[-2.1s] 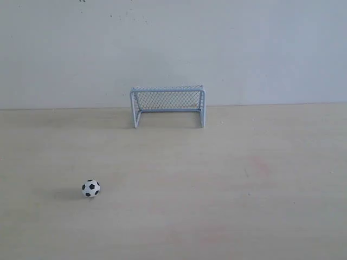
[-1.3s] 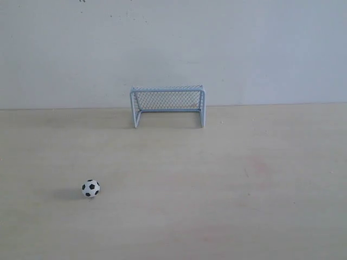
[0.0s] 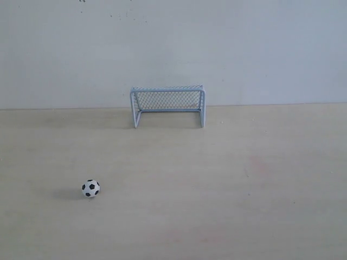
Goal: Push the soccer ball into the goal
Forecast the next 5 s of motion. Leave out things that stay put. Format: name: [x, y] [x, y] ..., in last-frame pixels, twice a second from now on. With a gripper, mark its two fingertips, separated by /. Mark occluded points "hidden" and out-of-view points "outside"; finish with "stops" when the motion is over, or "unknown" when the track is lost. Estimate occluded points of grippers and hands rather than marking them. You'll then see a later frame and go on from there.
black and white soccer ball: [91, 188] [91, 188] [91, 188] [91, 188] [91, 188] [91, 188] [91, 188] [91, 188] [98, 182] [139, 152] [186, 131]
robot's left gripper: outside outside outside [4, 121]/[3, 124] [62, 175]/[61, 177] [61, 200]/[59, 202] [75, 200]/[73, 202] [75, 209]/[73, 211] [74, 205]/[72, 207] [120, 42]/[120, 44] [75, 1]/[76, 4]

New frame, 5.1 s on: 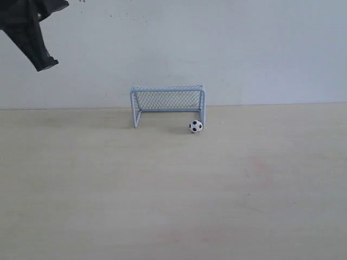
black and white soccer ball: [196, 126] [198, 136] [197, 150] [198, 172] [199, 200] [205, 240] [207, 259] hidden hidden hidden hidden
robot's left gripper: outside/[65, 1] [24, 56]/[26, 59] outside outside outside outside outside outside outside outside outside

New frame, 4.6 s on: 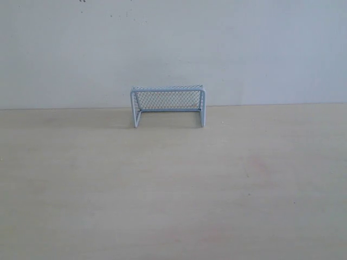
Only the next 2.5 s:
black and white soccer ball: hidden hidden hidden [86, 259] [62, 259] [37, 259]

